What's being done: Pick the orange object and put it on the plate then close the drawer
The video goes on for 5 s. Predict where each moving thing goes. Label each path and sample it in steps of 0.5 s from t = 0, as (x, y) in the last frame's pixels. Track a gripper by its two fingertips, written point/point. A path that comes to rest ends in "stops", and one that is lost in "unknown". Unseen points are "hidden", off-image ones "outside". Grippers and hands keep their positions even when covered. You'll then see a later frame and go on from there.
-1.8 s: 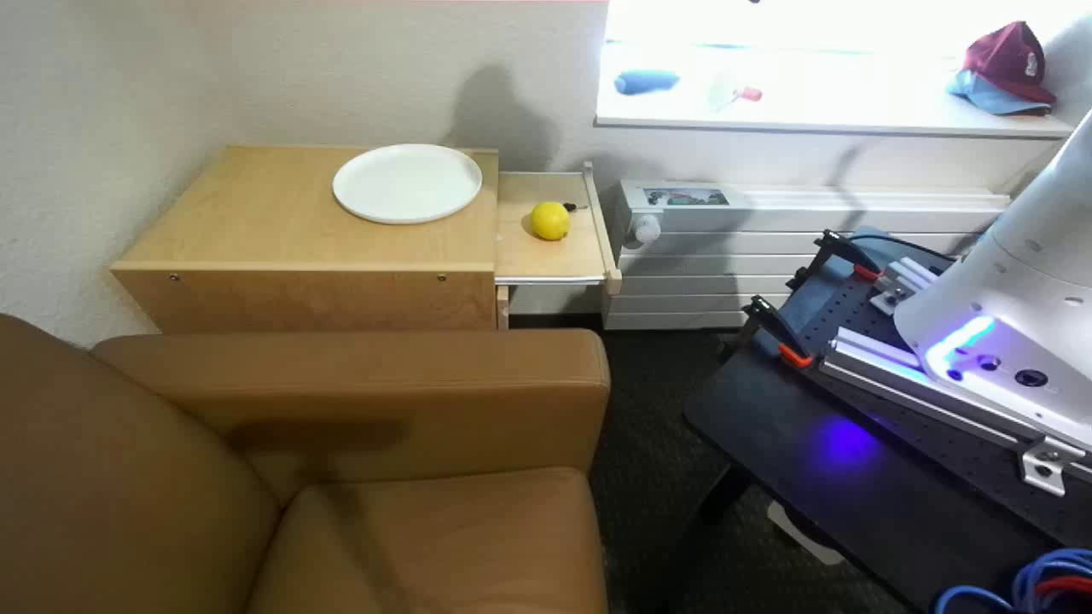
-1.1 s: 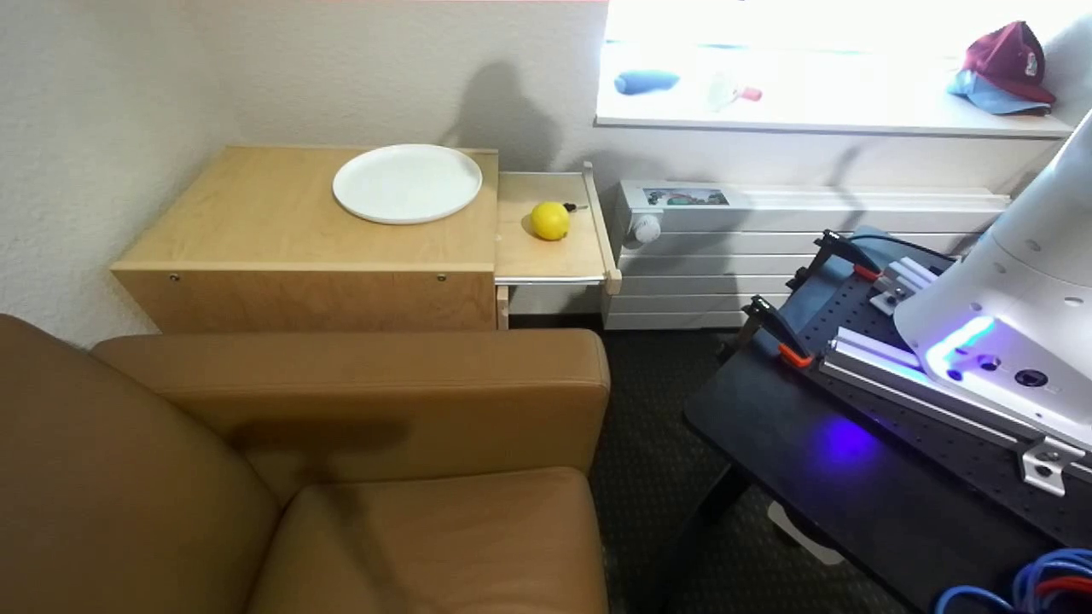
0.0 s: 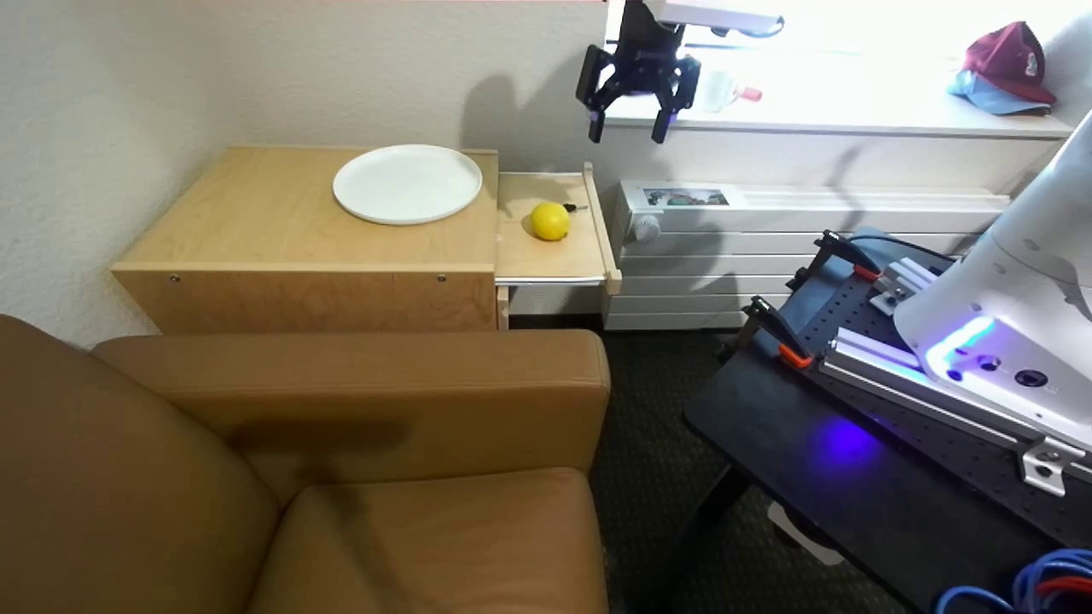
yellow-orange round fruit: (549, 220) (549, 220) (549, 220) (549, 220) (549, 220) (549, 220) (546, 219) (540, 208) (532, 178) (503, 120) (464, 94)
gripper: (653, 137)/(596, 137) (647, 137)/(589, 136) (598, 172)/(544, 160) (582, 202)/(532, 189) (585, 206)/(536, 194) (573, 224)/(527, 212) (567, 230)/(525, 219) (558, 228)/(524, 219) (551, 195)/(513, 187) (504, 112)/(453, 100) (497, 113)/(446, 101)

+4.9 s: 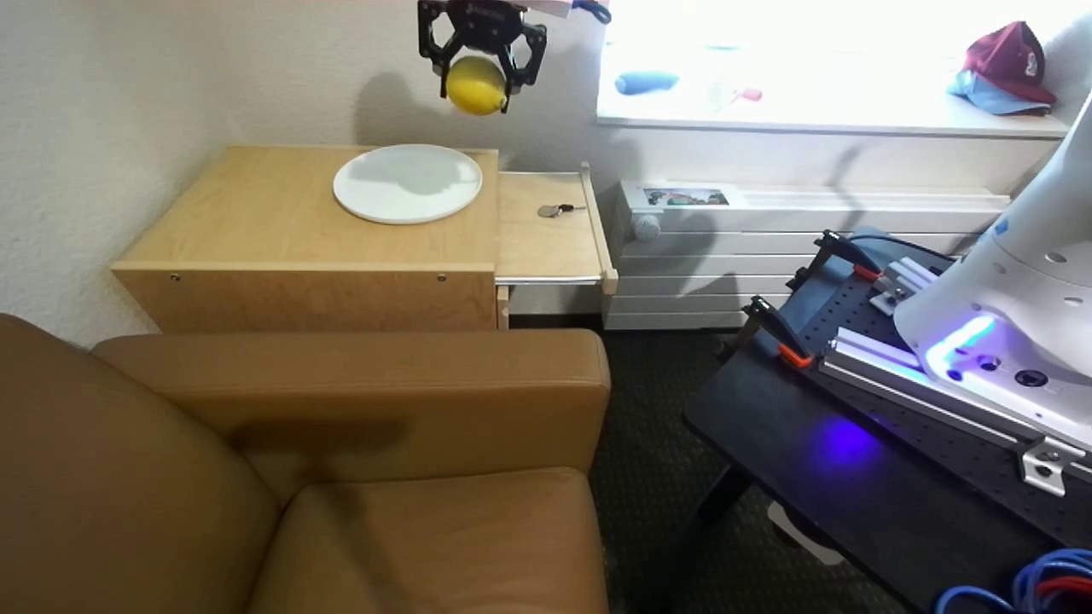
yellow-orange round fruit: (476, 85) (429, 119) (407, 144) (418, 153) (424, 157) (428, 165) (428, 174) stops
gripper: (498, 106)/(445, 94) (454, 150)/(408, 134) (426, 167)/(387, 146) (443, 176)/(416, 152) (447, 186)/(436, 162) (434, 183)/(432, 158) (430, 181)/(430, 152) (446, 119)/(433, 90) (505, 83)/(482, 58) (512, 82)/(489, 57) (526, 87)/(503, 63)

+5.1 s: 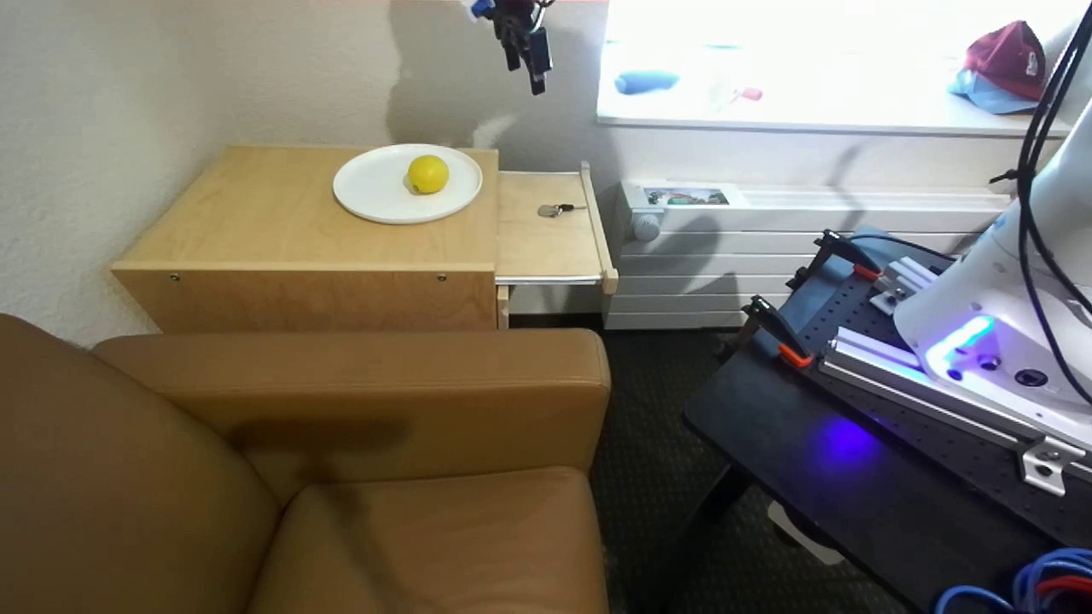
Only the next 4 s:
light wooden drawer: (551, 227) (551, 227) (551, 227) (551, 227) (545, 227) (524, 227) (485, 227) (456, 227) (456, 227)
small key with tag: (556, 210) (556, 210) (556, 210) (556, 210) (551, 210) (532, 210) (514, 210) hidden hidden
gripper: (538, 91)/(515, 69) (642, 115)/(611, 106) (680, 186)/(644, 178) (648, 218)/(620, 200) (608, 227)/(591, 202) (602, 229)/(586, 204) (543, 254)/(525, 227) (530, 249)/(514, 220) (561, 226)/(546, 200)

